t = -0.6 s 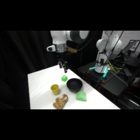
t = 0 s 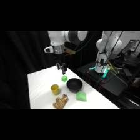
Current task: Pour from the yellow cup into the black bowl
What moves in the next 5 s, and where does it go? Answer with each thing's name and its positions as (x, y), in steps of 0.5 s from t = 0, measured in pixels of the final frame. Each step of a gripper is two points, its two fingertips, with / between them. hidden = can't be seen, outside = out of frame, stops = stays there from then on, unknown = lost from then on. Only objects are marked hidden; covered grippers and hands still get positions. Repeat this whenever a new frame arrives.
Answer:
yellow cup: (55, 89) (55, 89) (55, 89) (55, 89) (55, 89) (55, 89) (54, 90) (53, 88) (51, 77) (59, 76) (66, 77)
gripper: (60, 69)/(65, 74) (53, 73)/(58, 79) (53, 81)/(56, 87) (53, 85)/(55, 92) (55, 87)/(56, 94) (56, 89)/(57, 96) (55, 92)/(55, 94) (54, 91)/(54, 92) (52, 80)/(52, 80) (57, 76)/(58, 76) (69, 79)/(69, 79)

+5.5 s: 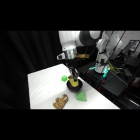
yellow cup: (73, 81) (77, 82) (79, 81) (78, 79) (73, 77) (65, 73) (58, 71) (55, 75) (51, 80) (50, 83) (51, 85)
gripper: (75, 81)/(75, 82) (78, 81)/(79, 81) (81, 79)/(81, 79) (80, 78)/(81, 78) (75, 77)/(75, 77) (69, 72)/(69, 73) (57, 69)/(57, 69) (46, 73)/(46, 73) (48, 81)/(48, 82) (51, 85)/(51, 85) (52, 87)/(52, 87)

